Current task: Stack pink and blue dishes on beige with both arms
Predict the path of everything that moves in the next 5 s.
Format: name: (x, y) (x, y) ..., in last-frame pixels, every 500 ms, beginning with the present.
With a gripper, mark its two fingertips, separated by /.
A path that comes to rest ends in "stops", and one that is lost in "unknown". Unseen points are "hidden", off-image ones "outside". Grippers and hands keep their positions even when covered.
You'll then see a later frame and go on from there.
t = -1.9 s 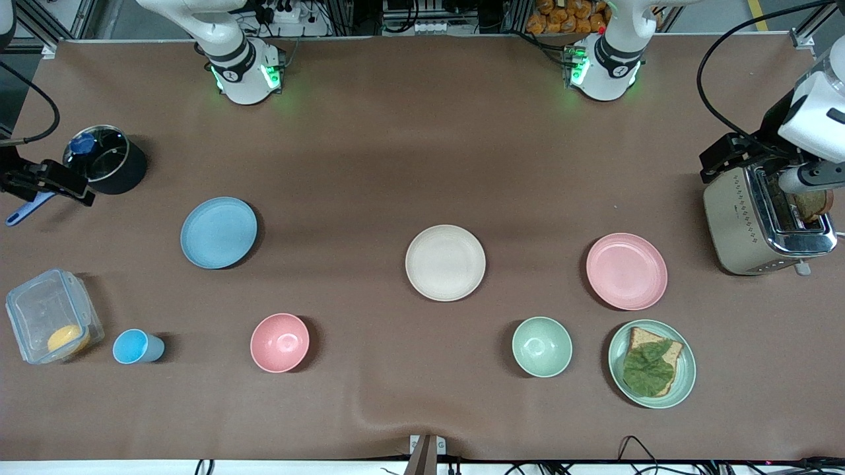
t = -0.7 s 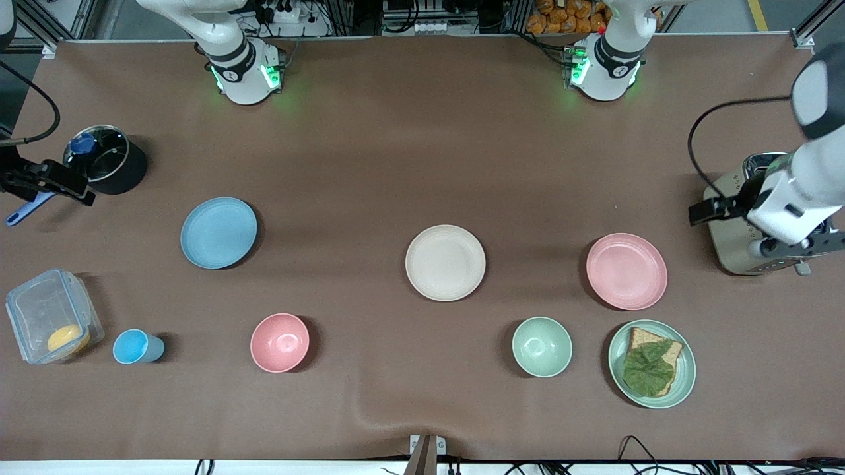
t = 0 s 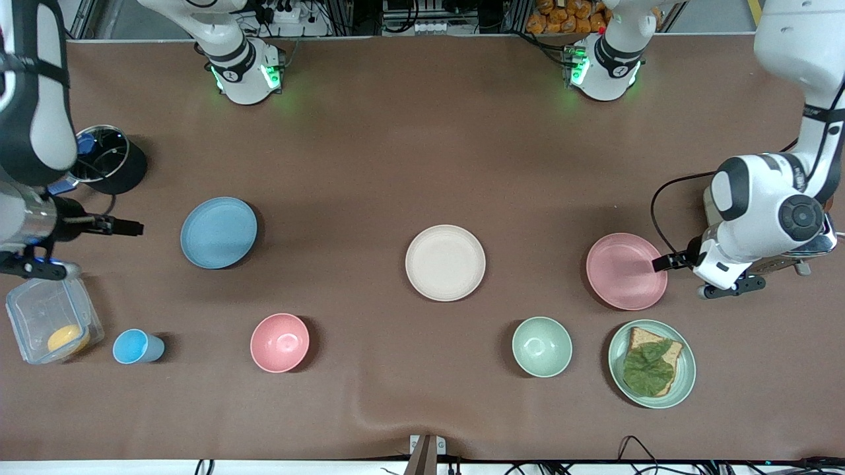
pink plate: (627, 270) (627, 271) (627, 272) (627, 278) (607, 278) (546, 261) (474, 242) (451, 243) (449, 250) (447, 256) (445, 259)
blue plate: (219, 232) (219, 232) (219, 232) (219, 232) (222, 232) (225, 231) (222, 233) (223, 236) (230, 240) (241, 242) (252, 243)
robot's left gripper: (657, 270)/(691, 263) (646, 271)/(677, 264) (650, 270)/(665, 267) (661, 275)/(665, 274) (661, 277)/(663, 276) (586, 256)/(588, 256) (507, 232)/(509, 231) (484, 238)/(486, 237) (486, 246)/(487, 245) (482, 251)/(483, 251) (479, 255)/(481, 254)
robot's right gripper: (99, 224)/(140, 229) (133, 232)/(165, 233) (161, 230)/(189, 227) (172, 234)/(199, 230) (187, 233)/(198, 231) (191, 234)/(193, 233) (185, 237)/(186, 237) (185, 239)/(186, 239) (189, 242)/(190, 242) (197, 245)/(199, 244) (213, 245)/(215, 245)

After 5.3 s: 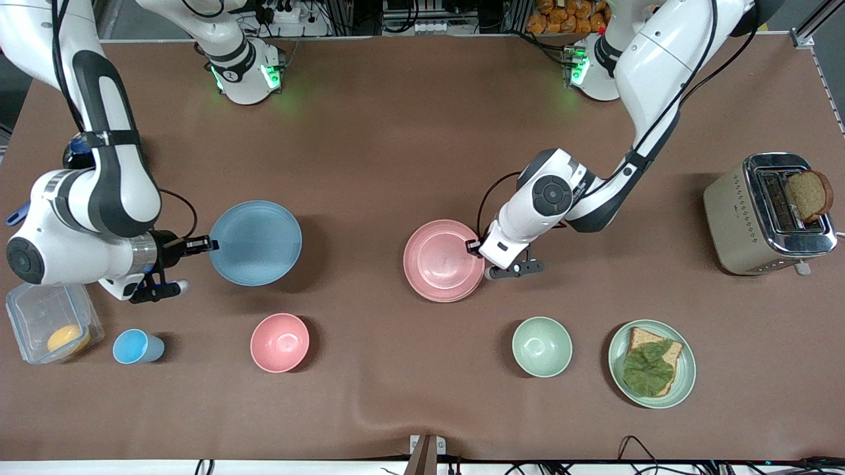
blue plate: (256, 243) (265, 241) (308, 239) (356, 241) (393, 248) (431, 254) (444, 256) stops
robot's left gripper: (478, 255)/(480, 255) (470, 259)/(491, 256) (506, 275)/(542, 267) (630, 249)/(676, 237) (685, 209)/(737, 193) (711, 185)/(767, 174) (725, 178)/(782, 169) (722, 177)/(780, 168) stops
robot's right gripper: (214, 245)/(216, 244) (218, 244)/(219, 244) (266, 237)/(267, 237) (334, 238)/(336, 238) (391, 246)/(392, 246) (406, 249)/(408, 249) (390, 261)/(411, 260) (314, 265)/(345, 266) (201, 272)/(236, 270) (107, 237)/(151, 236) (53, 209)/(103, 210)

